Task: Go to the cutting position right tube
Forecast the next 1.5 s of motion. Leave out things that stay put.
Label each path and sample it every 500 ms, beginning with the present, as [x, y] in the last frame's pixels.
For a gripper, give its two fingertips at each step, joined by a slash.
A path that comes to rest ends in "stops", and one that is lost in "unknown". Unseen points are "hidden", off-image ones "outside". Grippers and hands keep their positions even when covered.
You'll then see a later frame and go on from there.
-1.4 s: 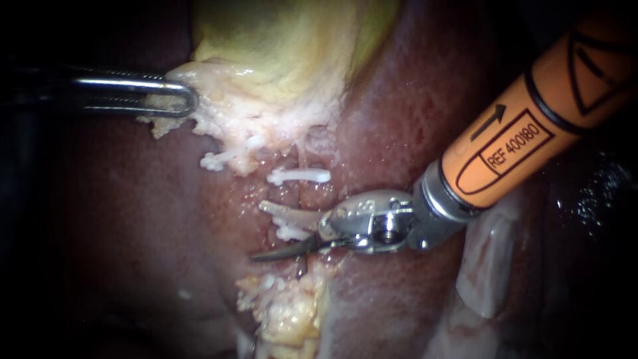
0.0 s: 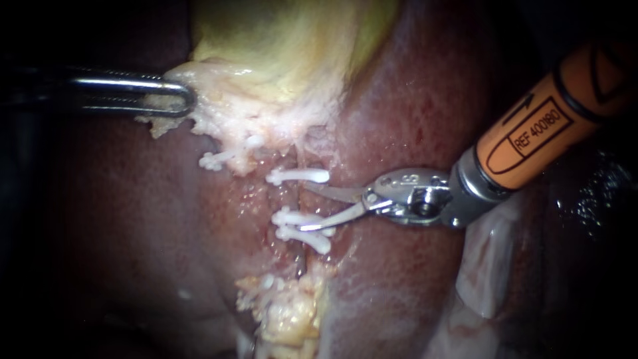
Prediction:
right gripper: [303, 185]/[298, 228] [262, 185]/[263, 230] [244, 186]/[245, 231] [242, 198]/[242, 244]

